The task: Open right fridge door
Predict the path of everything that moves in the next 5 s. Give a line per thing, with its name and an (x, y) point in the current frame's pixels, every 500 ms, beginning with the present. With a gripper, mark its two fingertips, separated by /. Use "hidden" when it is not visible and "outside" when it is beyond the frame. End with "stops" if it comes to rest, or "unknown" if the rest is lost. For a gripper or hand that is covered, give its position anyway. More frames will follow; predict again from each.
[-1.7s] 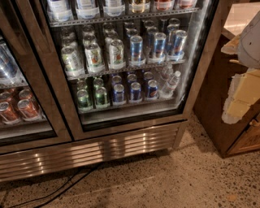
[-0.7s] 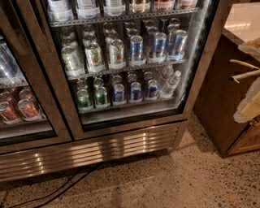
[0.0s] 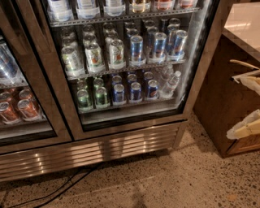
steel-framed glass fridge door: (130, 59) (130, 59) (130, 59) (130, 59) (130, 59) (130, 59) (130, 59) (130, 59) (149, 59) (168, 60) (170, 62)
robot gripper: (242, 80)/(229, 136) (244, 80)/(238, 131) (239, 76)/(238, 124) (231, 68)/(230, 115) (220, 57)/(215, 107) (202, 55)/(200, 109) (185, 53)/(186, 112) (170, 50)/(172, 110) (163, 46)/(165, 108) (160, 45)/(162, 108) (160, 44)/(162, 108)

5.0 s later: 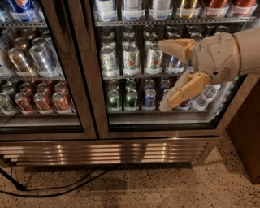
robot gripper: (160, 44)/(162, 108) (137, 28)/(135, 89) (115, 11)/(108, 70) (95, 0)/(86, 55) (91, 0)/(82, 53) (93, 15)/(84, 70) (97, 36)/(88, 84) (97, 39)/(88, 85) (93, 28)/(84, 74) (87, 13)/(78, 60) (84, 10)/(76, 56)

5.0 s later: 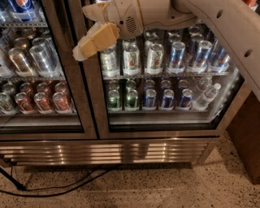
robot gripper: (84, 10)/(76, 56) (83, 8)/(76, 55) (81, 6)/(72, 54) (77, 4)/(68, 54) (74, 5)/(67, 54) (71, 5)/(65, 55) (70, 6)/(65, 55) (69, 7)/(59, 45) (69, 8)/(58, 37) (69, 8)/(60, 31) (69, 8)/(59, 29)

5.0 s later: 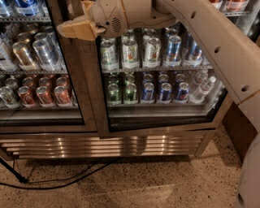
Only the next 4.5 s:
steel-framed glass fridge door: (167, 60) (160, 58) (152, 56) (143, 55) (133, 54) (135, 54) (147, 56) (189, 56) (212, 55) (212, 55)
robot gripper: (69, 8)/(59, 29) (73, 7)/(61, 28) (75, 7)/(62, 27) (76, 6)/(62, 27) (76, 6)/(63, 27) (77, 14)/(58, 31) stops

